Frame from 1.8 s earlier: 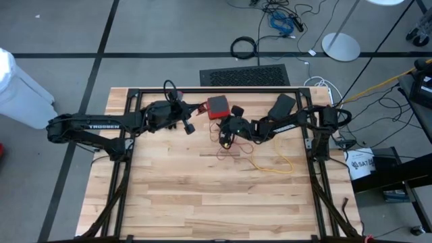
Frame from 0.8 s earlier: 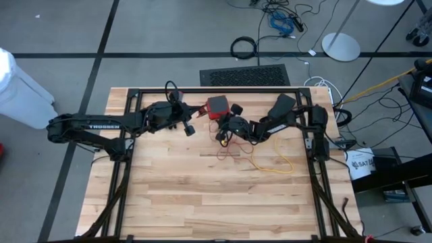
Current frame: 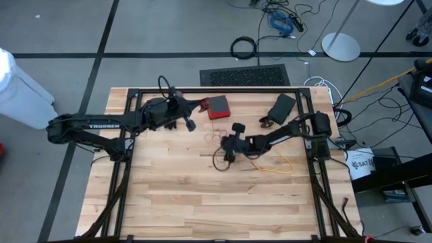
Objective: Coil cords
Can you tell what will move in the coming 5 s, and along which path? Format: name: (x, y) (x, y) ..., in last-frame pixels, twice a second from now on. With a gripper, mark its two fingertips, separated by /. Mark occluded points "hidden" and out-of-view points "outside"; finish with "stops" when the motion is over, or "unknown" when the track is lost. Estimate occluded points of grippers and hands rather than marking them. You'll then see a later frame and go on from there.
black spool with red wire: (205, 105) (207, 100) (205, 94) (205, 93) (205, 94) (207, 97) (208, 100) (209, 102) (210, 105) stops
thin red wire: (225, 144) (228, 152) (234, 157) (238, 159) stops
robot's left gripper: (201, 101)/(201, 101) (202, 95)/(202, 95) (201, 89)/(201, 89) (201, 89)/(201, 89) (201, 88)/(201, 88) (202, 91)/(202, 91) (206, 99)/(206, 99) stops
robot's right gripper: (225, 142)/(225, 142) (234, 155)/(234, 155) (247, 161)/(247, 161) (259, 172)/(259, 171) (251, 173)/(253, 165) (230, 141)/(232, 137) (221, 126)/(223, 122) (220, 122)/(222, 119) (219, 118)/(221, 115) (218, 122)/(220, 119) (220, 117)/(222, 114)

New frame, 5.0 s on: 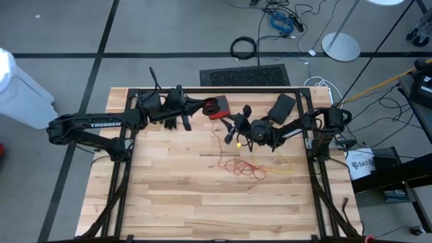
black spool with red wire: (211, 107) (215, 111) (215, 111) (215, 111) (215, 111) (216, 111) (219, 111) (223, 110) (225, 110) (227, 115) (226, 117)
robot's left gripper: (207, 102)/(207, 102) (212, 105)/(212, 105) (212, 106)/(212, 106) (212, 106)/(212, 106) (212, 106)/(212, 106) (212, 106)/(212, 106) (215, 105)/(215, 105) (220, 107)/(220, 107) (222, 105)/(222, 105) (224, 111)/(224, 111) (225, 114)/(225, 114)
robot's right gripper: (220, 117)/(222, 114) (220, 113)/(220, 112) (220, 116)/(222, 113) (226, 116)/(228, 114) (225, 117)/(227, 114) (225, 114)/(225, 114) (213, 117)/(213, 117) (210, 120)/(210, 120) (209, 122)/(209, 122) (209, 122)/(209, 122) (210, 126)/(210, 126)

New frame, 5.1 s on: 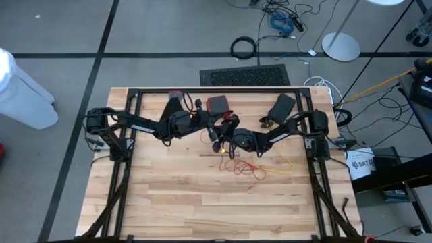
robot's left gripper: (224, 113)/(224, 113) (221, 112)/(221, 112) (221, 111)/(221, 111) (220, 113)/(220, 113) (221, 107)/(221, 107) (221, 105)/(221, 105) (225, 112)/(225, 112) (226, 115)/(226, 115) (226, 117)/(226, 117) stops
robot's right gripper: (210, 126)/(210, 126) (212, 126)/(212, 126) (214, 123)/(214, 123) (214, 123)/(214, 123) (213, 132)/(213, 132) (224, 139)/(228, 134) (235, 126)/(238, 123) (229, 122)/(230, 119) (230, 126)/(231, 124) (230, 123)/(234, 119) (232, 119)/(234, 118)

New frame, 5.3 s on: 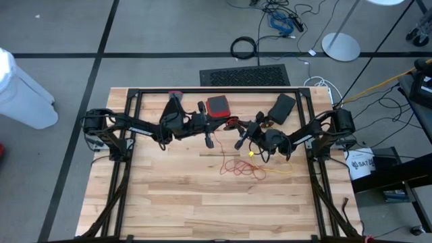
black spool with red wire: (232, 124) (230, 119) (230, 117) (229, 117) (229, 117) (226, 113) stops
robot's left gripper: (227, 119)/(227, 119) (225, 114)/(225, 114) (225, 114)/(225, 114) (225, 114)/(225, 114) (225, 114)/(225, 114) (224, 110)/(224, 110) stops
robot's right gripper: (232, 120)/(233, 119) (233, 119)/(233, 119) (232, 117)/(233, 117) (228, 117)/(228, 117) (228, 117)/(228, 117) (221, 117)/(221, 117) stops

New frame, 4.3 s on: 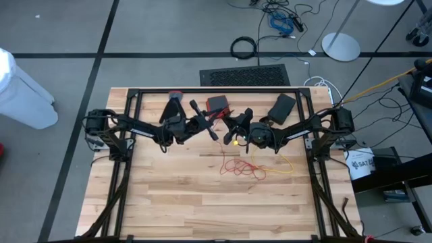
black spool with red wire: (224, 112) (225, 112) (225, 113) (225, 113) (227, 114) (227, 120) (227, 128) (227, 135) (226, 138) stops
robot's left gripper: (222, 109)/(222, 109) (221, 107)/(221, 107) (222, 110)/(222, 110) (222, 110)/(222, 110) (223, 112)/(223, 112) (224, 114)/(224, 115) (228, 123)/(228, 123) (226, 132)/(226, 132) (225, 134)/(225, 134) (226, 135)/(226, 135) (226, 137)/(226, 137)
robot's right gripper: (222, 117)/(222, 117) (221, 119)/(221, 119) (219, 120)/(219, 120) (218, 126)/(218, 126) (228, 129)/(229, 127) (233, 130)/(236, 126) (247, 129)/(249, 125) (241, 132)/(241, 128) (229, 136)/(230, 132) stops

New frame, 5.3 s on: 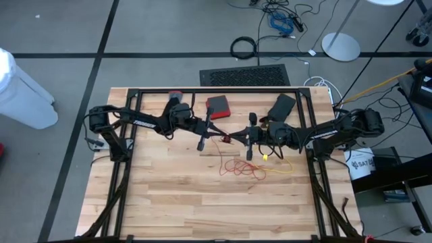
black spool with red wire: (226, 139) (228, 130) (230, 128) (231, 125) (231, 126) (230, 127) (230, 128) (230, 128) (230, 128) (229, 128) (232, 126)
robot's left gripper: (226, 137)/(226, 137) (226, 121)/(225, 126) (220, 105)/(221, 110) (220, 117)/(219, 121) (225, 128)/(225, 133) (225, 125)/(225, 129) (224, 123)/(224, 128) (223, 123)/(223, 128) (225, 122)/(225, 126) (223, 122)/(223, 122) (216, 112)/(216, 112)
robot's right gripper: (229, 134)/(229, 134) (231, 127)/(231, 127) (233, 125)/(233, 125) (234, 121)/(234, 121) stops

